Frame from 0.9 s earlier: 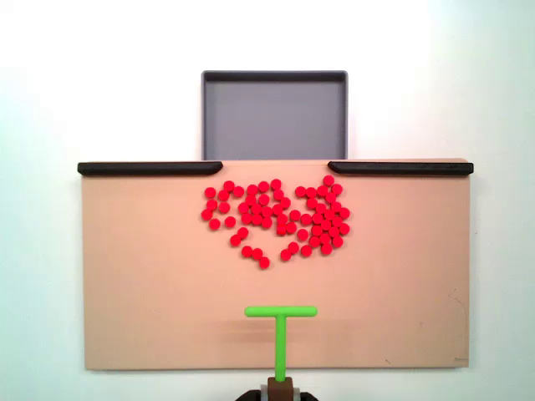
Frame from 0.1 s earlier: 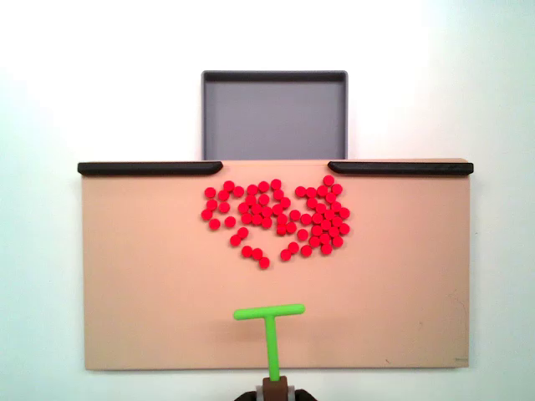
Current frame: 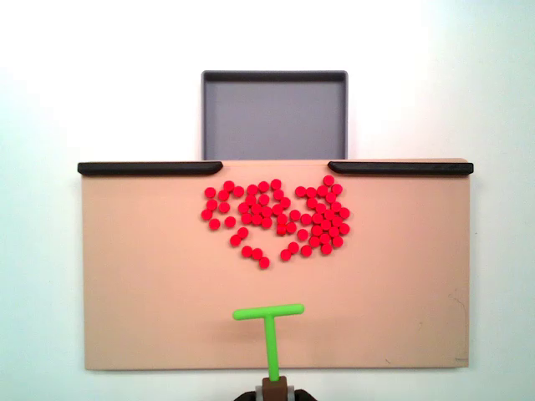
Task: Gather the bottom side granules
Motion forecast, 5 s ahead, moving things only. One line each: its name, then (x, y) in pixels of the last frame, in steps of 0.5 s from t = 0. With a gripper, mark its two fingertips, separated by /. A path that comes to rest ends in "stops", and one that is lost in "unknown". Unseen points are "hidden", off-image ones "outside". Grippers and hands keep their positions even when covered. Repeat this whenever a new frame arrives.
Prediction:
green T-shaped pusher with brown handle: (271, 352) (271, 352) (271, 353) (273, 350) (275, 347) (276, 343) (275, 340) (275, 336) (275, 332) (276, 324) (277, 308)
black robot gripper: (259, 388)/(291, 388) (259, 388)/(291, 388) (259, 388)/(291, 388) (260, 383)/(291, 382) (260, 377)/(292, 377) (261, 371)/(292, 372) (261, 365)/(291, 366) (261, 359)/(290, 360) (262, 354)/(290, 355) (262, 347)/(291, 348) (263, 330)/(292, 331)

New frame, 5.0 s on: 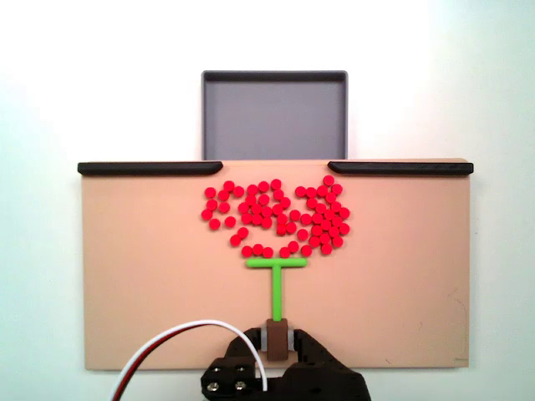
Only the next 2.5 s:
green T-shaped pusher with brown handle: (277, 308) (278, 291) (278, 277) (274, 275) (275, 339) (285, 349)
black robot gripper: (263, 330)/(292, 331) (264, 312)/(292, 313) (263, 298)/(292, 299) (258, 297)/(288, 299) (258, 365)/(289, 366) (268, 383)/(300, 384)

